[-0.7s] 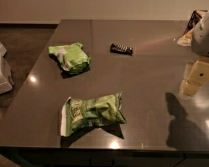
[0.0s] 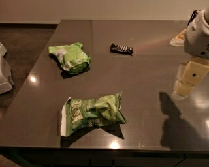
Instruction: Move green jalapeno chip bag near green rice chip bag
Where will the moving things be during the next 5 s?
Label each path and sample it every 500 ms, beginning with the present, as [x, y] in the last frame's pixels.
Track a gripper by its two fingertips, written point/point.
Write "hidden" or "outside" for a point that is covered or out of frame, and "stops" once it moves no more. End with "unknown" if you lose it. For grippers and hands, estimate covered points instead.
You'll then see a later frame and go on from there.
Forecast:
dark green jalapeno chip bag: [92, 113] [92, 113] [92, 113] [92, 113] [92, 113] [90, 112] [86, 106] [82, 96] [83, 79] [85, 66] [86, 64]
robot gripper with tan fingers: [178, 98]/[171, 43] [157, 111]/[148, 56] [137, 124]/[126, 68] [125, 130]/[114, 76] [116, 133]/[107, 81] [109, 125]/[104, 99] [105, 113]/[103, 104] [102, 100]/[101, 94] [101, 85]/[100, 78] [100, 73]/[99, 67] [100, 72]/[99, 65]

